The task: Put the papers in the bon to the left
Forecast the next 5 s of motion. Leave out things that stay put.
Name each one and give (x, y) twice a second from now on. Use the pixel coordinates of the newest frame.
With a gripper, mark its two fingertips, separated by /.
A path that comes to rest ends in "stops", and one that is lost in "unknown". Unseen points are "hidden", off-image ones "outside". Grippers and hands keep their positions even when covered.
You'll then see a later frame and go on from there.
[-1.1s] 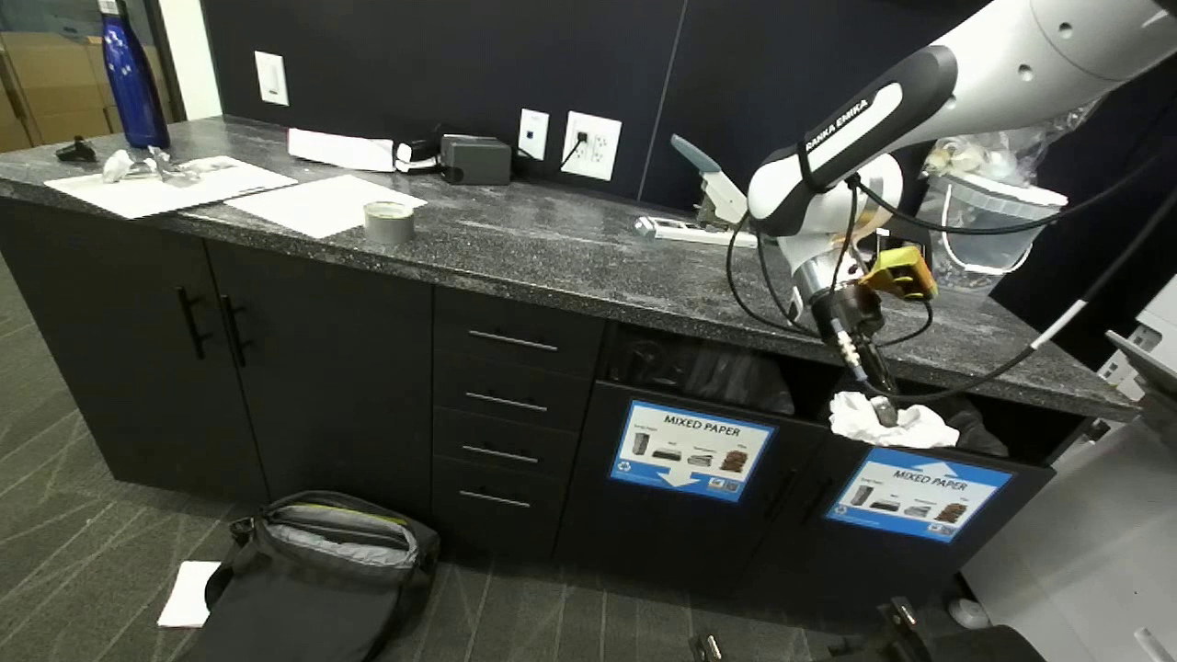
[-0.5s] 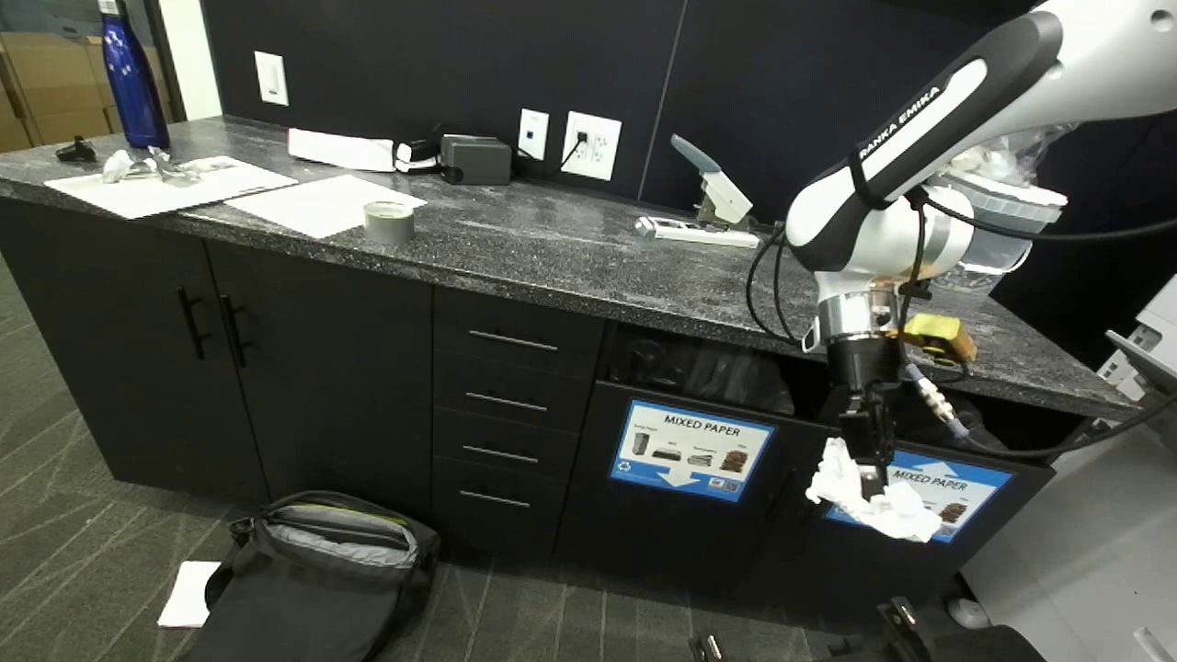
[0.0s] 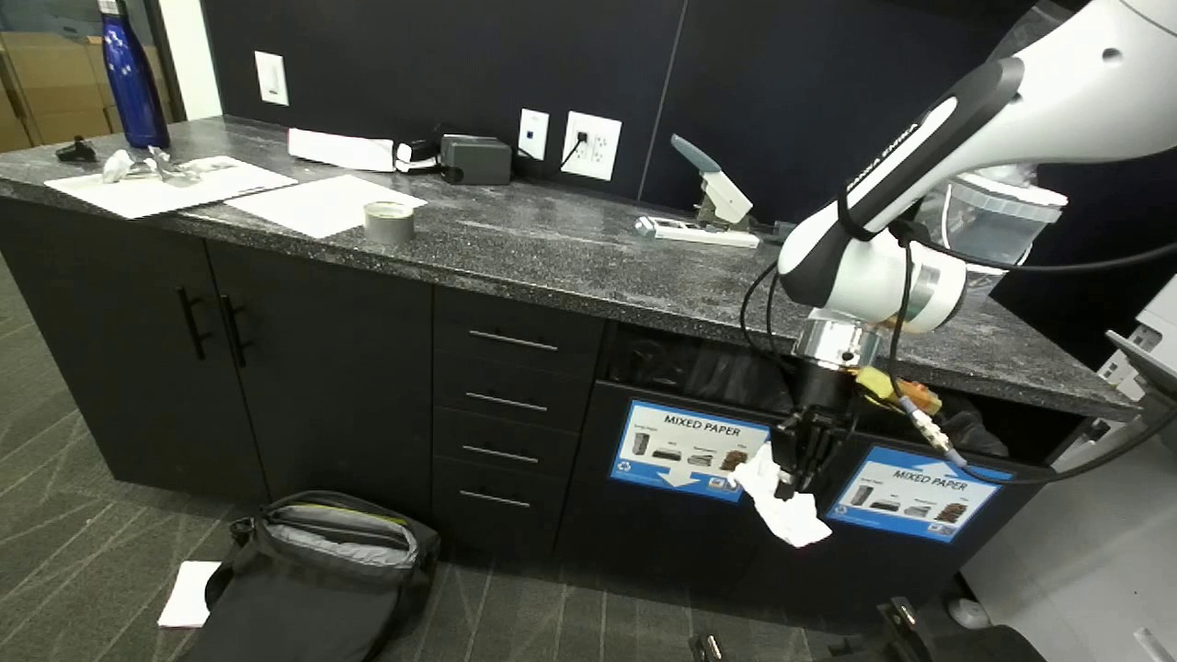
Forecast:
crumpled white paper: (778, 496) (728, 443) (713, 410) (715, 372) (734, 320) (739, 345) (743, 370) (748, 386) (740, 377) (732, 375) hidden
gripper: (792, 501)/(788, 501) (735, 451)/(730, 449) (723, 418)/(718, 415) (727, 376)/(722, 374) (748, 324)/(743, 322) (746, 421)/(739, 420) (740, 409)/(735, 408) (763, 395)/(758, 394) (753, 375)/(748, 373) (741, 378)/(734, 374) (745, 388)/(714, 374)

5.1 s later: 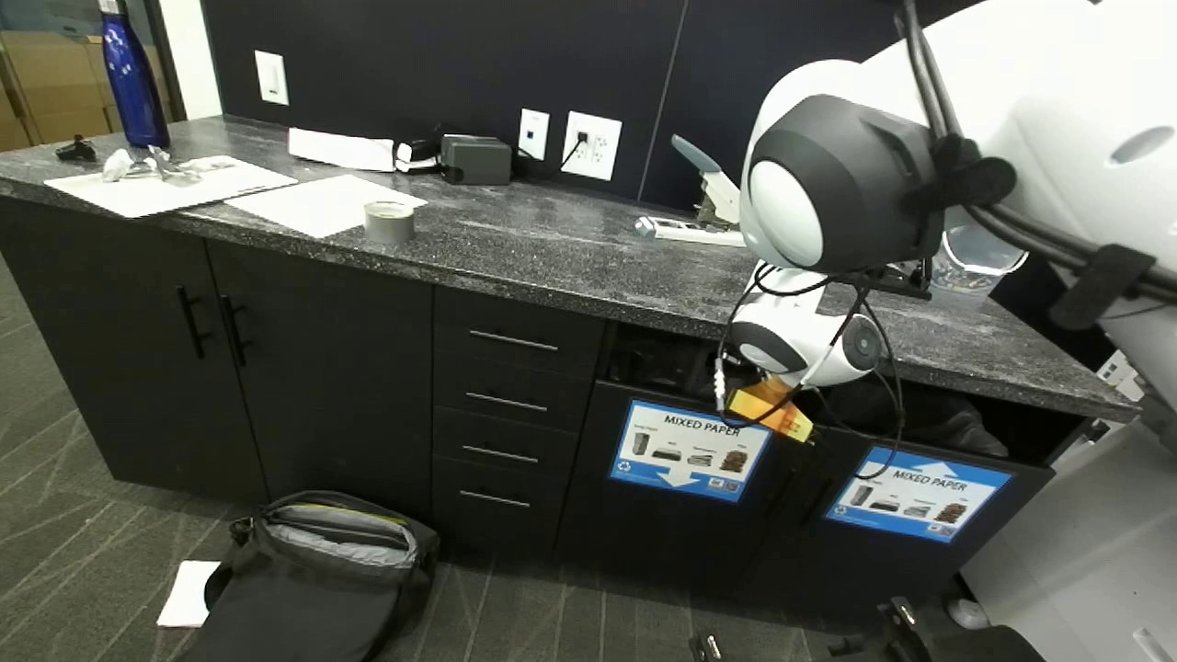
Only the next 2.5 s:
gripper: (746, 388)/(710, 373) (747, 421)/(702, 409) (783, 414)/(734, 417) (829, 481)/(786, 501) (895, 512)/(854, 537) (902, 450)/(858, 468)

